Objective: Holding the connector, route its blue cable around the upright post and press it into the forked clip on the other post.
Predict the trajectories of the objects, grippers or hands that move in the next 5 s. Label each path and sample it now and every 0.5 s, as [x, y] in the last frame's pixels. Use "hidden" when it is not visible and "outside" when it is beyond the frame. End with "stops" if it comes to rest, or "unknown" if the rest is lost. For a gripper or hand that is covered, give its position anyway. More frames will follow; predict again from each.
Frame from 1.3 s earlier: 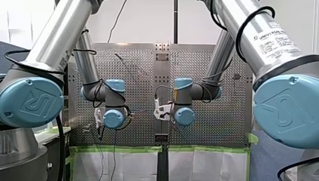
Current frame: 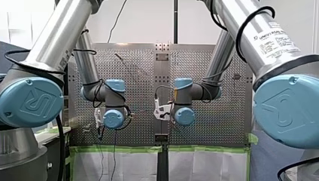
blue cable with connector: [115, 155] [115, 155] [115, 155] [115, 155] [115, 155] [115, 155] [114, 155] [112, 154] [111, 152] [111, 152] [111, 141]
robot's left gripper: [125, 110] [125, 110] [125, 110] [125, 110] [125, 110] [125, 110] [125, 110] [125, 110] [123, 108] [123, 107] [122, 97]
robot's right gripper: [171, 107] [171, 107] [171, 107] [171, 107] [171, 107] [171, 107] [171, 112] [172, 114] [172, 114] [171, 114] [166, 96]

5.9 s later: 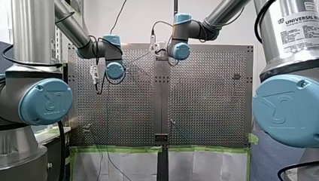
blue cable with connector: [109, 116] [105, 106] [100, 101] [104, 102] [108, 103] [108, 105] [108, 108] [111, 110] [114, 112] [117, 113] [118, 113]
robot's left gripper: [116, 69] [108, 51] [102, 48] [106, 46] [105, 43] [105, 50] [108, 58] [110, 66] [112, 67] stops
robot's right gripper: [163, 47] [161, 46] [158, 47] [157, 44] [156, 47] [156, 55] [158, 59] [163, 68] [164, 82] [165, 90] [171, 97]

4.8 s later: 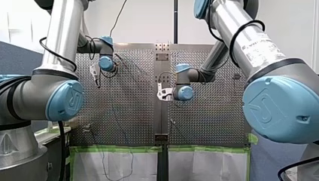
blue cable with connector: [117, 114] [119, 112] [121, 110] [125, 109] [128, 109] stops
robot's right gripper: [168, 94] [177, 102] [187, 123] [193, 140] [196, 150] [196, 142] [192, 132] [192, 131] [193, 126] [193, 123] [193, 124]

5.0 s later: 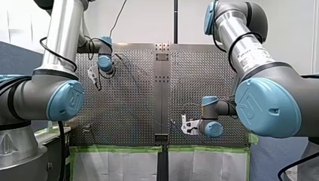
robot's left gripper: [109, 71] [109, 72] [114, 69] [113, 68] [112, 68] [110, 66] [110, 66] [111, 73] [114, 85] [116, 92] [107, 91]

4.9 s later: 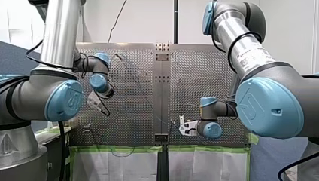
robot's left gripper: [109, 93] [102, 74] [96, 50] [101, 27] [106, 27] [108, 37] [107, 45] [105, 45] [106, 45] [110, 43] [122, 42]

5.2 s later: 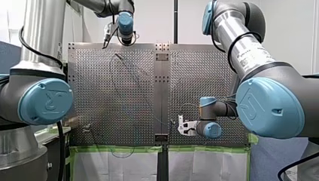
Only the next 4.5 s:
robot's left gripper: [127, 41] [137, 52] [129, 56] [130, 60] [127, 62] [131, 76] [136, 87] [144, 101] [145, 107] [149, 118]

